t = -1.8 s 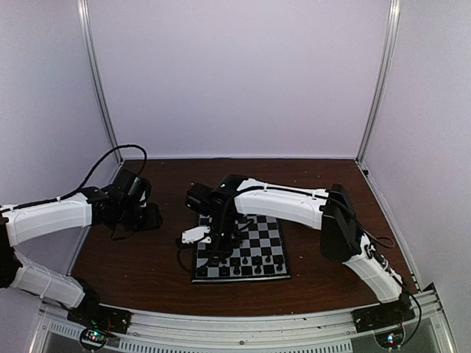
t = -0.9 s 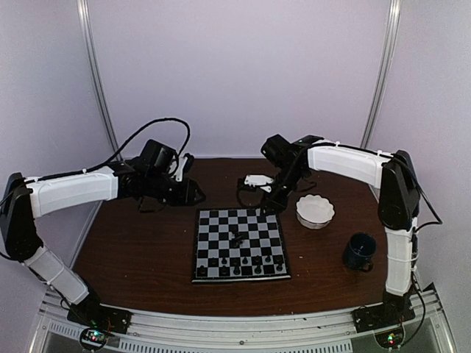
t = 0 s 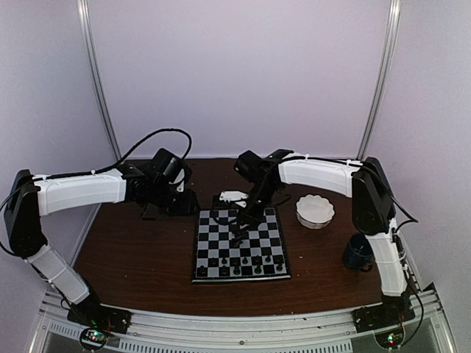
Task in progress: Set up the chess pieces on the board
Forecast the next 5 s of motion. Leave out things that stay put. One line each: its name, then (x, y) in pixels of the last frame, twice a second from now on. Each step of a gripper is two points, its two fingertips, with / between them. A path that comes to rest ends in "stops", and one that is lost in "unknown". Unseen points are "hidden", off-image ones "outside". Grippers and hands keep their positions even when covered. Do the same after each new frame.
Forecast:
black pawn: (236, 235) (236, 235) (236, 235) (234, 232) (213, 236) (205, 254) (202, 260) stops
robot's left gripper: (188, 210)/(199, 210) (182, 210)/(194, 209) (181, 211)/(193, 210) (180, 211)/(192, 211) (162, 202)/(174, 202) (150, 206)/(162, 207) (147, 212)/(159, 212) (148, 212)/(160, 212) (148, 213)/(160, 214) (149, 214)/(161, 214) (166, 210)/(176, 210)
robot's right gripper: (240, 231)/(242, 224) (237, 233)/(238, 228) (238, 235)/(239, 233) (240, 229)/(240, 228) (219, 232)/(219, 230) (207, 260)/(207, 258) (206, 262)/(206, 259) (203, 262)/(203, 259) (204, 264)/(204, 258) (202, 256)/(202, 248) (232, 228)/(232, 220)

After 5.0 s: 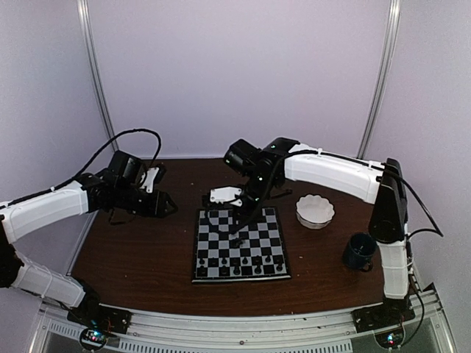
tall black chess piece: (237, 239) (237, 239) (237, 239) (238, 238) (244, 233) (243, 223) (243, 213) (242, 208) (242, 208) (245, 216) (242, 261)
robot's left gripper: (167, 209)/(178, 210) (187, 215)/(196, 217) (185, 213)/(195, 216) (184, 212)/(194, 215) (192, 218)/(203, 217) (218, 211)/(227, 209) (232, 208)/(239, 205) (235, 206)/(240, 203) (236, 205)/(238, 204) (243, 205)/(245, 205) (253, 251)/(255, 254)
robot's right gripper: (236, 228)/(236, 220) (250, 234)/(249, 223) (246, 238)/(244, 227) (245, 241)/(243, 236) (250, 236)/(250, 232) (248, 218)/(248, 215) (246, 216)/(246, 213) (244, 214)/(245, 211) (244, 214)/(245, 210) (279, 201)/(281, 192) (300, 206)/(305, 196)

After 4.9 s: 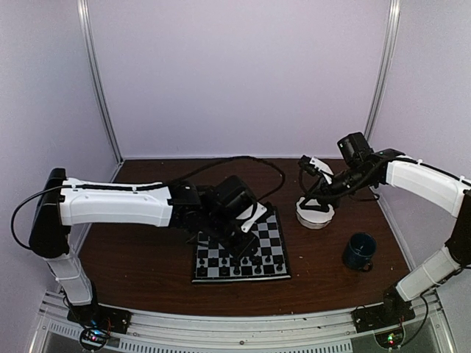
tall black chess piece: (242, 260) (245, 265) (246, 267) stops
robot's left gripper: (252, 248)/(255, 250) (250, 255)/(253, 257) (249, 259)/(251, 262) (248, 261)/(250, 263) (249, 262)/(251, 264) (249, 261)/(252, 265) (250, 260)/(253, 264) (249, 260)/(252, 264) (248, 261)/(252, 266) (247, 248)/(255, 257) (223, 227)/(233, 231)
robot's right gripper: (301, 207)/(305, 197) (299, 206)/(304, 197) (299, 207)/(303, 198) (299, 208)/(303, 198) (298, 208)/(303, 199) (298, 209)/(303, 199) (298, 209)/(303, 199) (298, 209)/(303, 199) (298, 209)/(303, 199) (298, 209)/(303, 200) (294, 212)/(297, 204)

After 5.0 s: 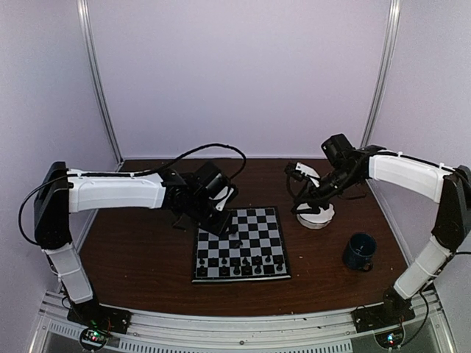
black knight: (238, 244) (238, 244) (239, 244) (240, 243) (242, 236) (242, 205) (238, 203) (238, 203) (237, 208) (220, 249) (211, 268)
robot's left gripper: (222, 228)/(231, 232) (198, 230)/(208, 230) (193, 229)/(203, 228) (191, 228)/(201, 228) (204, 225)/(214, 222) (224, 209)/(231, 202) (231, 205)/(236, 198) (236, 201)/(237, 199) (233, 204)/(234, 204) (220, 237)/(221, 237) (212, 262)/(213, 263)
robot's right gripper: (292, 212)/(294, 204) (255, 239)/(254, 228) (246, 249)/(244, 237) (242, 247)/(240, 241) (247, 234)/(247, 230) (247, 206)/(248, 203) (244, 206)/(245, 203) (243, 206)/(244, 203) (249, 208)/(251, 200) (286, 222)/(289, 213) (286, 222)/(289, 212)

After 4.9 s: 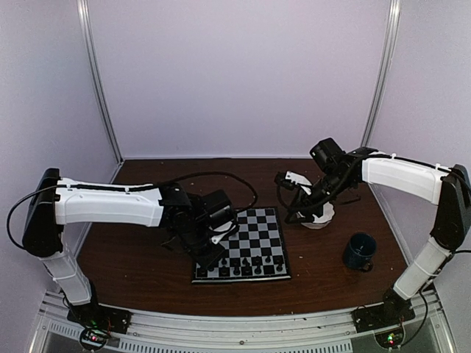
robot's left gripper: (212, 262)/(213, 263) (214, 262)/(216, 263) (215, 264)/(216, 266) (215, 265)/(216, 267) (216, 265)/(218, 267) (215, 266)/(217, 267) (210, 260)/(216, 266) (219, 220)/(229, 226) (231, 228)/(242, 233) (233, 231)/(241, 235) (234, 233)/(238, 235)

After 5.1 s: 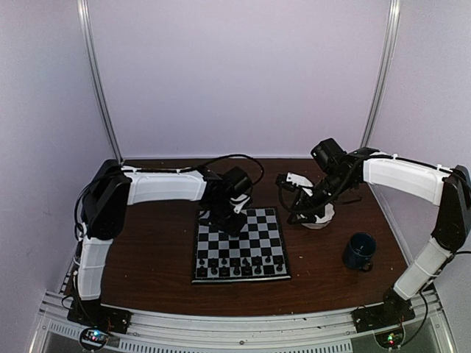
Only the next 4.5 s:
black knight: (234, 231) (249, 201) (260, 205) (261, 204) (261, 204) (264, 212) (276, 256) (270, 266) (269, 269) (269, 269)
robot's left gripper: (233, 233)/(237, 235) (244, 205)/(248, 207) (255, 209)/(258, 212) (257, 206)/(260, 209) (256, 206)/(260, 209) (240, 213)/(249, 223) (193, 201)/(205, 208) stops
robot's right gripper: (288, 222)/(291, 212) (286, 191)/(288, 187) (269, 200)/(271, 203) (261, 199)/(262, 203) (258, 201)/(258, 203) (265, 208)/(265, 208) (275, 252)/(275, 251) (265, 265)/(265, 263) (266, 268)/(266, 266) (266, 270)/(266, 267)

